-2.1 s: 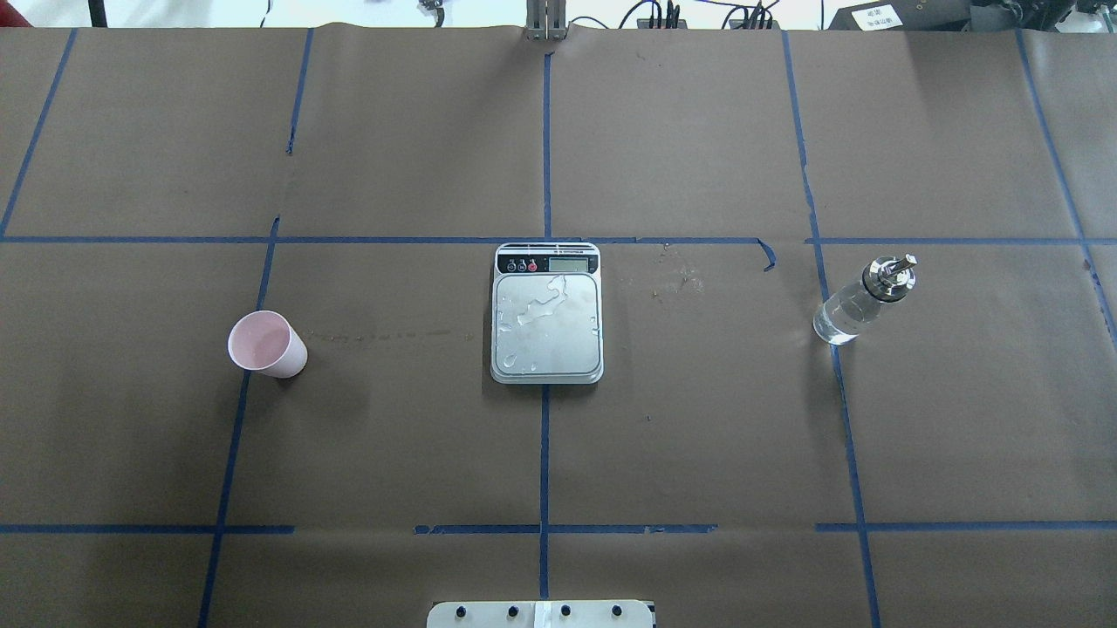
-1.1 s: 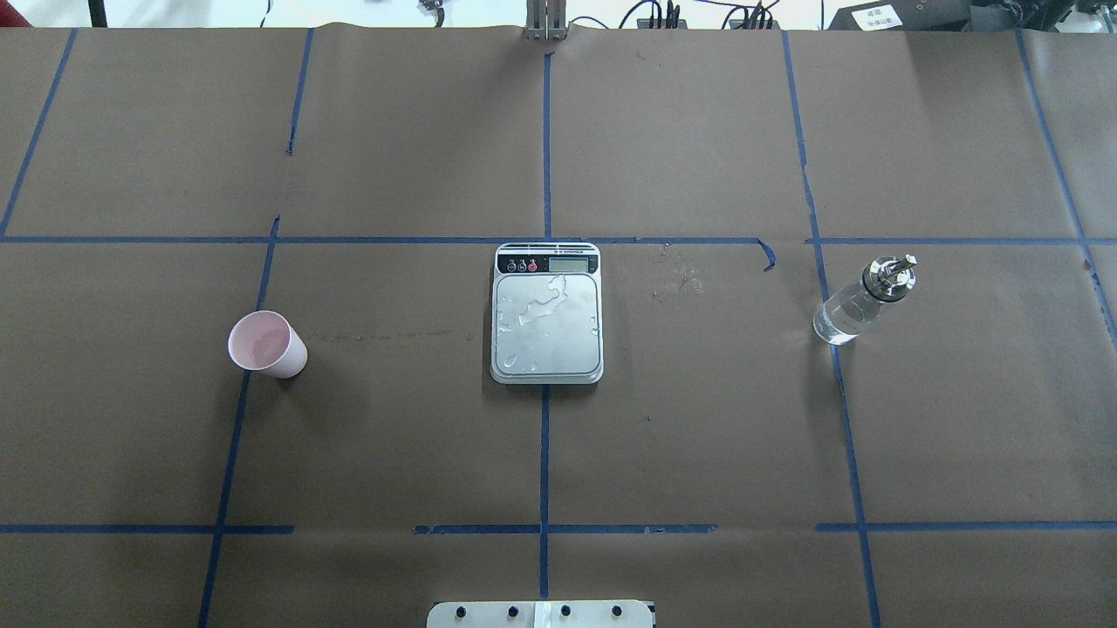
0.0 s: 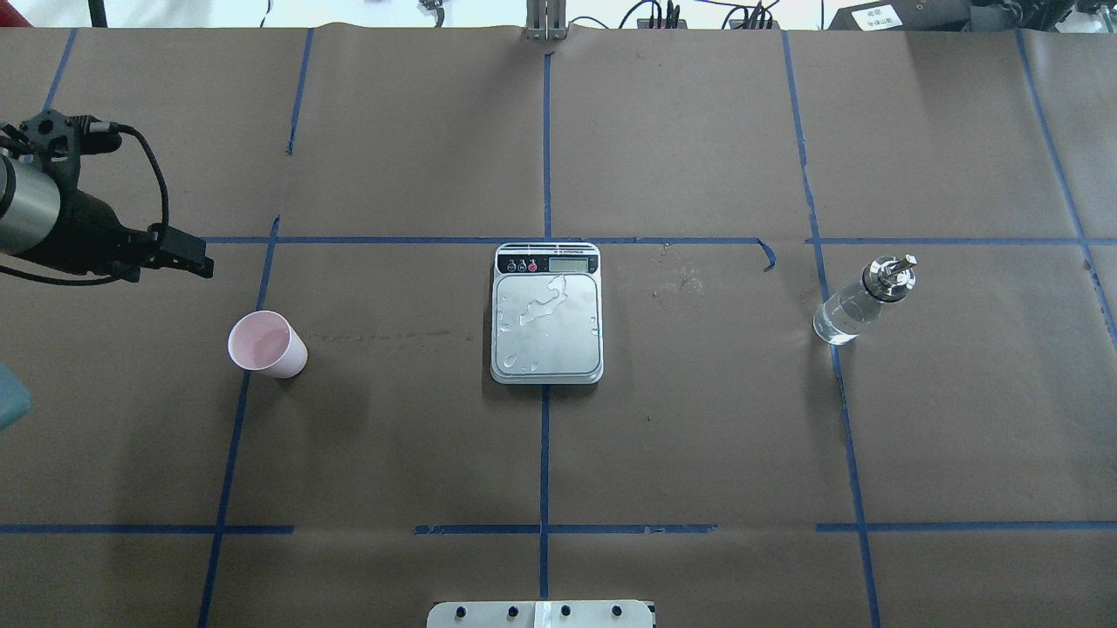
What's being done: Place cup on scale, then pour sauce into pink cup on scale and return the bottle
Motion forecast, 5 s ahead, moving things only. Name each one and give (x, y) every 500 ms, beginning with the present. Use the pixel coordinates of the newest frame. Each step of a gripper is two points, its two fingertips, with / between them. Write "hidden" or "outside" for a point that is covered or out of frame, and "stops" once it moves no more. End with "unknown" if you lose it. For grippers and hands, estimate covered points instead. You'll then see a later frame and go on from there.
pink cup: (267, 344) (268, 342) (271, 340) (274, 337) (298, 306) (400, 267) (499, 279) (536, 297) stops
robot's left gripper: (144, 274)/(212, 271) (182, 329)/(248, 324) (202, 339)/(261, 336) (240, 337)/(265, 336) (266, 314)/(268, 314) (364, 262)/(367, 261) (485, 284)/(488, 283) (509, 302)/(511, 302) (512, 303)/(515, 302) (501, 304)/(531, 295) (460, 274)/(532, 255)

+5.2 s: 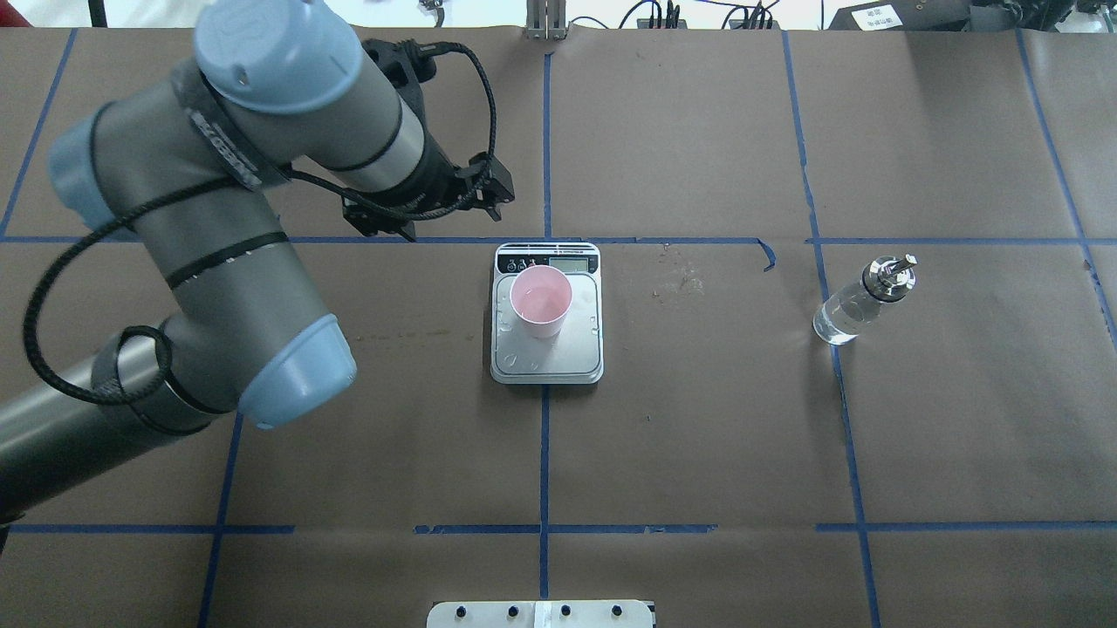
clear glass bottle with metal spout: (862, 302) (862, 302) (862, 302) (862, 302) (862, 302) (862, 302) (862, 302) (862, 302) (861, 294) (844, 254) (780, 216)
robot's left gripper: (417, 233)/(494, 215) (249, 131)/(331, 123) (86, 75)/(172, 86) (46, 85)/(130, 104) (42, 89)/(127, 108) (42, 89)/(126, 108) (43, 88)/(127, 107) (43, 88)/(128, 106) (45, 87)/(129, 105) (44, 88)/(129, 106) (38, 91)/(121, 113)
robot's right gripper: outside (1038, 208)/(1115, 220) (925, 298)/(1004, 306) (865, 328)/(937, 331) (847, 323)/(914, 323) (828, 316)/(894, 315) (820, 314)/(886, 313) (821, 300)/(888, 298) (825, 288)/(887, 286) (825, 250)/(874, 243) (745, 204)/(800, 188)

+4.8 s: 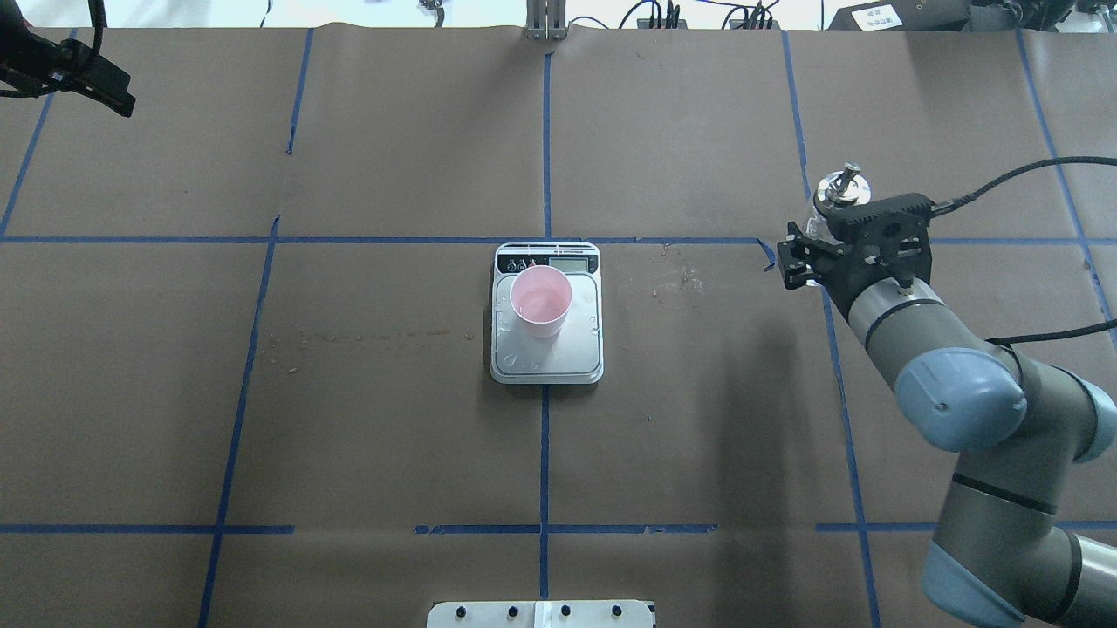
clear glass bottle with metal spout: (827, 222) (732, 214) (717, 234) (712, 234) (696, 232) (683, 227) (676, 222) (668, 221) (662, 230) (660, 235) (670, 231)
robot's left gripper: (43, 89)/(127, 108) (5, 83)/(86, 112) outside/(27, 107) outside outside outside outside outside outside outside outside
robot's right gripper: (790, 223)/(842, 211) (707, 222)/(760, 201) (704, 233)/(739, 202) (707, 231)/(728, 198) (693, 229)/(702, 196) (686, 225)/(685, 192) (685, 218)/(674, 187) (678, 215)/(667, 183) (666, 226)/(666, 192) (652, 235)/(669, 201) (655, 228)/(696, 199)

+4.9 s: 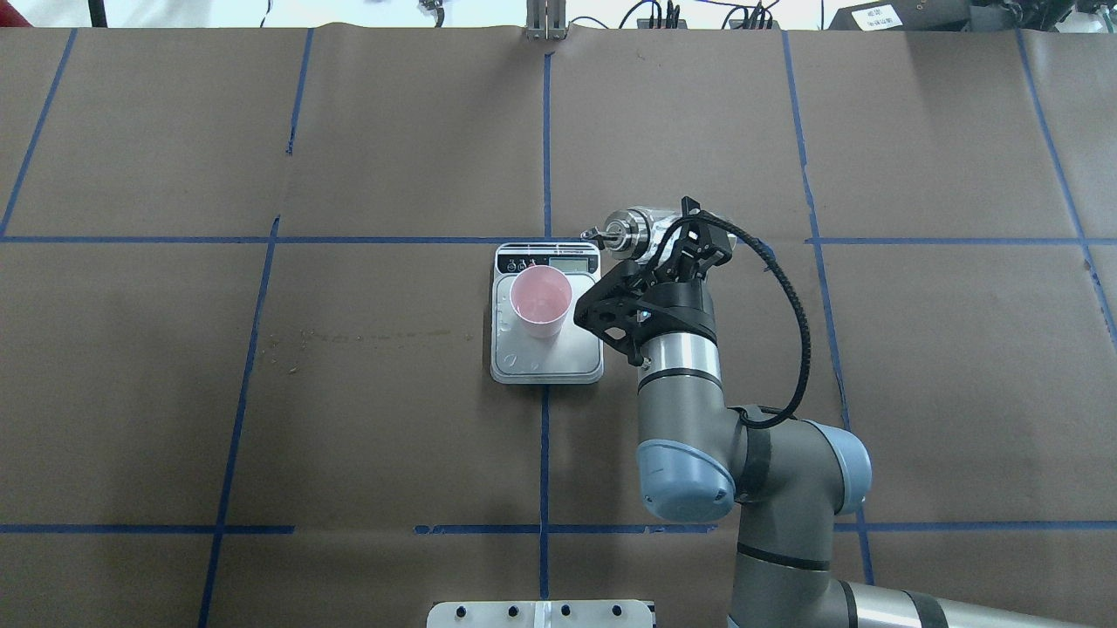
clear glass bottle with metal spout: (661, 235) (729, 220) (806, 223) (842, 254) (863, 266) (851, 273) (840, 279) (841, 283) (842, 286) stops
robot's right gripper: (653, 231)/(689, 200) (705, 210)/(757, 194) (770, 219)/(823, 218) (823, 244)/(873, 252) (834, 250)/(883, 261) (817, 260)/(865, 269) (812, 262)/(859, 272) (814, 266)/(862, 275) (816, 269)/(864, 279) (811, 271)/(875, 284) (798, 278)/(865, 293)

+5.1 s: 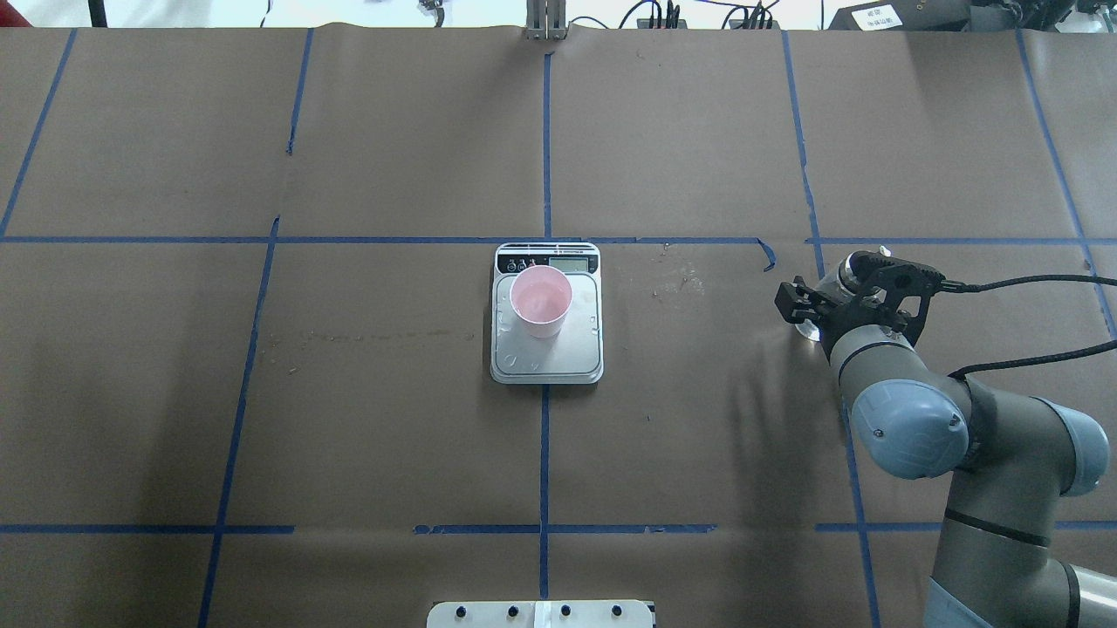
robot's right gripper: (798, 280)/(865, 296) (807, 315)/(878, 327) (837, 359)/(917, 361) (913, 354)/(1001, 351) (1107, 267)/outside outside outside outside outside outside outside

